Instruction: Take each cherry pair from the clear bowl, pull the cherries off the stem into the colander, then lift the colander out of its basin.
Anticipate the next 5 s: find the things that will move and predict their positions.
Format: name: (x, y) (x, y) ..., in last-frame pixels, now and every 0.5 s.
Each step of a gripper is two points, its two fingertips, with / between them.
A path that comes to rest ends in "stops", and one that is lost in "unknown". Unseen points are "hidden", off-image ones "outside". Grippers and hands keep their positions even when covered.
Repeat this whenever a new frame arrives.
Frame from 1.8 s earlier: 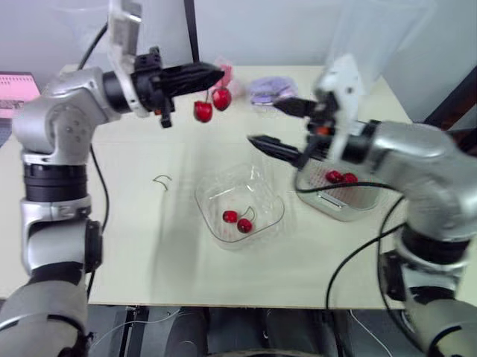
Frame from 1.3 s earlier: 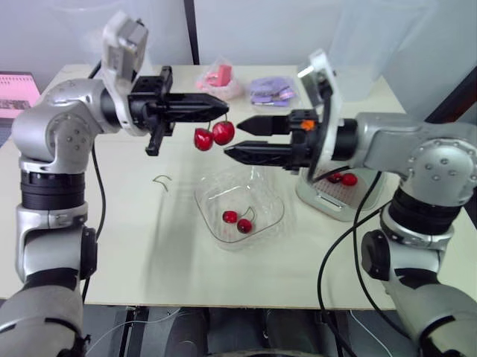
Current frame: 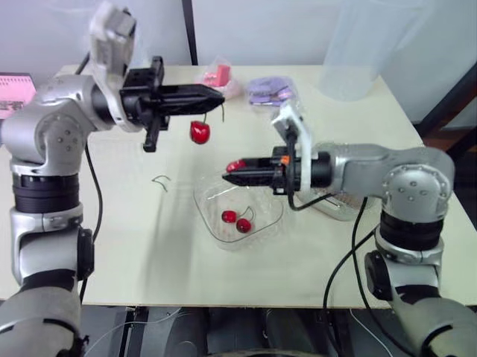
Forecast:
red cherry: (236, 169) (313, 165) (341, 166) (338, 170) (335, 173) hidden hidden (335, 173) stops
red cherry: (200, 132) (200, 137) (203, 140) (206, 142) (208, 143) (209, 142) (220, 177) (306, 163) (320, 180) (317, 188) hidden
green forked cherry stem: (214, 106) (214, 112) (217, 114) (220, 115) (222, 116) (222, 116) (222, 120) (221, 124) (224, 126) (207, 137) (186, 159)
red cherry: hidden (331, 174) (333, 176) (335, 179) (337, 181) (337, 181) hidden (339, 184) stops
left gripper: (223, 96)/(225, 100) (223, 102)/(225, 106) (225, 105)/(227, 109) (229, 106)/(231, 110) (231, 107)/(233, 111) (230, 107)/(233, 110) (231, 106)/(233, 110) (230, 109)/(233, 112) (234, 111)/(236, 115) (216, 126)/(218, 129) (193, 150)/(195, 152)
right gripper: (230, 166)/(221, 176) (308, 161)/(299, 170) (304, 152)/(294, 166) (248, 140)/(235, 164) (212, 134)/(198, 160) (206, 137)/(194, 152) (216, 173)/(206, 184) (302, 159)/(293, 169) (330, 157)/(311, 177) (361, 140)/(342, 172) (341, 138)/(328, 177)

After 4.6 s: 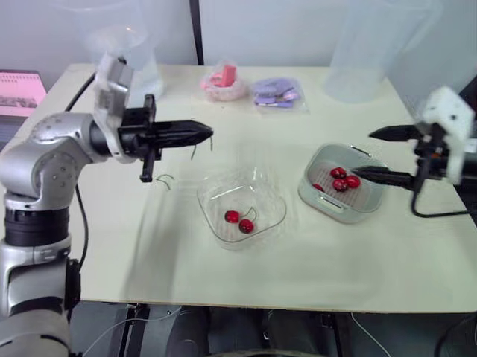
red cherry: (335, 173) (335, 173) (335, 173) (335, 173) (335, 173) (335, 173) (326, 170) hidden hidden hidden (327, 170)
green forked cherry stem: (202, 139) (182, 165) (162, 190) (149, 205) (147, 205) (143, 206) (136, 210) stops
red cherry: (339, 184) (339, 184) (339, 184) (339, 184) (339, 184) (336, 184) (329, 181) (332, 182) hidden hidden hidden
red cherry: (352, 181) (352, 181) (352, 181) (352, 181) (352, 181) (348, 180) (339, 177) hidden hidden (341, 176) (341, 176)
left gripper: (212, 129)/(213, 132) (189, 155)/(190, 157) (166, 180)/(167, 182) (134, 185)/(140, 190) (88, 161)/(107, 173) (121, 164)/(124, 205) (140, 155)/(142, 197) (153, 164)/(157, 205) (154, 169)/(159, 209) stops
right gripper: (368, 135)/(350, 170) (334, 139)/(322, 179) (299, 143)/(295, 187) (284, 147)/(282, 193) (296, 152)/(292, 195) (397, 155)/(387, 193) (323, 138)/(323, 181) (231, 195)/(235, 218) (228, 205)/(232, 217) (228, 210)/(233, 225) (234, 210)/(243, 225)

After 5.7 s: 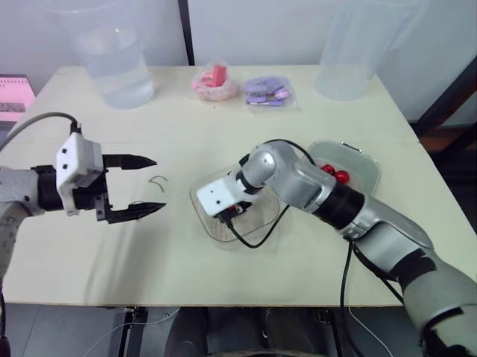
red cherry: (237, 211) (231, 208) (231, 208) (232, 208) (237, 199) (253, 179) (247, 139) (244, 126) (241, 118) (238, 118) (237, 119)
red cherry: hidden (215, 210) (216, 209) (216, 209) (223, 203) (237, 187) (230, 150) (226, 134) (223, 126) (221, 127) (220, 129)
green forked cherry stem: hidden (225, 196) (225, 196) (226, 196) (231, 188) (244, 167) (236, 129) (234, 112) (232, 102) stops
left gripper: (157, 164)/(166, 204) (166, 159)/(174, 199) (166, 159)/(171, 200) (165, 159)/(168, 201) (164, 157)/(169, 199) (164, 142)/(171, 184) (192, 100)/(200, 142) (210, 96)/(217, 121) (225, 93)/(231, 108) (234, 92)/(241, 107) (240, 92)/(244, 99)
right gripper: (230, 205)/(243, 213) (230, 196)/(239, 212) (232, 199)/(233, 216) (235, 201)/(228, 221) (240, 193)/(233, 208) (253, 173)/(251, 185) (245, 132)/(252, 148) (243, 117)/(247, 136) (242, 108)/(244, 129) (240, 108)/(241, 130) (238, 109)/(240, 131)

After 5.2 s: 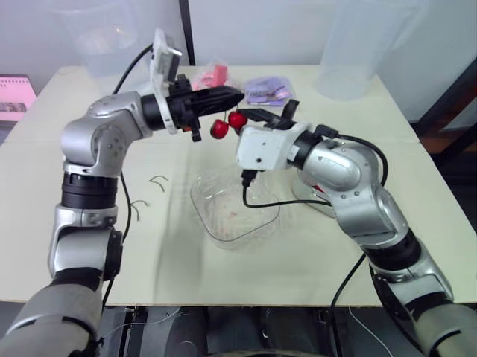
red cherry: hidden hidden hidden hidden hidden (326, 171) (326, 171) (326, 171) (326, 171) (326, 171) (315, 164)
red cherry: (237, 120) (238, 121) (237, 122) (234, 128) (231, 134) (228, 139) (229, 138) (230, 141) (285, 149) (350, 167) (353, 188)
red cherry: (219, 129) (218, 133) (217, 134) (213, 137) (208, 141) (205, 143) (206, 143) (208, 143) (210, 144) stops
green forked cherry stem: (231, 103) (230, 106) (229, 107) (226, 112) (222, 116) (220, 120) (221, 118) (222, 119) (224, 121) stops
red cherry: hidden hidden hidden hidden hidden (332, 182) (332, 182) (332, 182) (332, 182) (332, 182) (326, 174)
left gripper: (242, 92)/(244, 96) (239, 98)/(241, 101) (239, 99)/(241, 102) (237, 104)/(239, 107) (235, 108)/(237, 112) (233, 111)/(235, 116) (234, 110)/(236, 115) (236, 111)/(237, 115) (238, 112)/(240, 116) stops
right gripper: (238, 110)/(240, 132) (238, 112)/(240, 133) (238, 113)/(239, 135) (238, 120)/(233, 142) (238, 127)/(227, 150) (237, 132)/(221, 155) (231, 129)/(214, 147) (230, 133)/(215, 145) (283, 143)/(272, 153) (347, 162)/(338, 171) (334, 141)/(312, 164)

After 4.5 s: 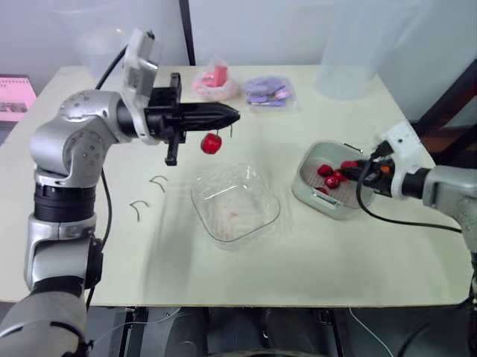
red cherry: (326, 171) (315, 164) hidden hidden hidden (320, 167) stops
red cherry: (350, 167) (353, 188) (361, 192) hidden hidden hidden (361, 192) stops
red cherry: (211, 144) (212, 145) (214, 144) (215, 143) (220, 141) (259, 194) (342, 161) (347, 174) stops
green forked cherry stem: (224, 122) (225, 123) (227, 120) (228, 120) (229, 121) (227, 123) (225, 129) (214, 134) (174, 141) (181, 164) (180, 178)
red cherry: (332, 182) (326, 174) hidden hidden hidden (333, 173) stops
red cherry: (341, 176) (338, 172) hidden hidden hidden (346, 173) (346, 173) (337, 187) (344, 185) stops
left gripper: (238, 112)/(240, 117) (240, 114)/(241, 118) (242, 111)/(244, 115) (243, 111)/(244, 115) (244, 111)/(245, 115) (241, 104)/(243, 109) (238, 113)/(240, 118) (226, 119)/(227, 122) (180, 124)/(181, 127) (181, 148)/(185, 152) (158, 147)/(174, 155)
right gripper: (347, 162)/(338, 171) (334, 141)/(312, 164) (230, 138)/(215, 166) (209, 129)/(191, 155) (202, 138)/(197, 146) (245, 194)/(241, 201) (329, 158)/(321, 167) (339, 153)/(322, 179) (317, 131)/(306, 172) (302, 137)/(293, 180) (309, 150)/(300, 193)

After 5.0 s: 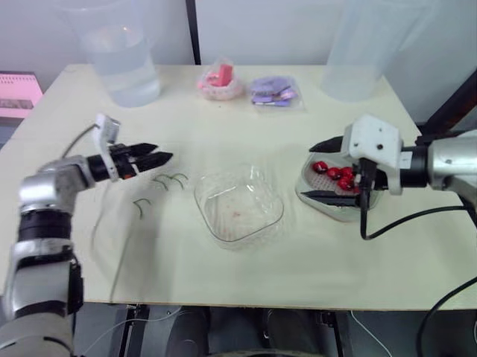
red cherry: (320, 167) (320, 167) (320, 167) hidden hidden hidden hidden (327, 132) (308, 119) (233, 120) (233, 134)
green forked cherry stem: (143, 205) (143, 205) (143, 205) (143, 205) (143, 205) (143, 205) (143, 205) (143, 205) (140, 207) (135, 210) (135, 210)
red cherry: (348, 173) (348, 173) (348, 173) hidden hidden hidden hidden hidden hidden hidden (258, 135)
red cherry: (335, 173) (335, 173) (335, 173) hidden hidden hidden hidden hidden (325, 118) hidden (245, 136)
red cherry: (346, 184) (346, 184) (346, 184) hidden hidden hidden hidden hidden hidden hidden (256, 141)
pale green square colander: (342, 181) (342, 181) (342, 181) (342, 181) (343, 178) (348, 163) (354, 148) (359, 137) (338, 122) (256, 116) (255, 129)
left gripper: (158, 147)/(174, 155) (113, 156)/(119, 193) (133, 147)/(136, 191) (163, 152)/(163, 198) (188, 156)/(186, 203) (189, 152)/(188, 200) (190, 149)/(189, 196) (190, 147)/(190, 194) (190, 144)/(191, 193) (160, 150)/(169, 192) (145, 160)/(157, 200)
right gripper: (309, 150)/(300, 193) (387, 148)/(375, 187) (396, 150)/(384, 187) (352, 173)/(344, 202) (319, 190)/(315, 211) (329, 180)/(325, 198) (338, 170)/(334, 184) (347, 163)/(342, 176) (332, 149)/(329, 161) (253, 136)/(253, 148) (257, 138)/(259, 155)

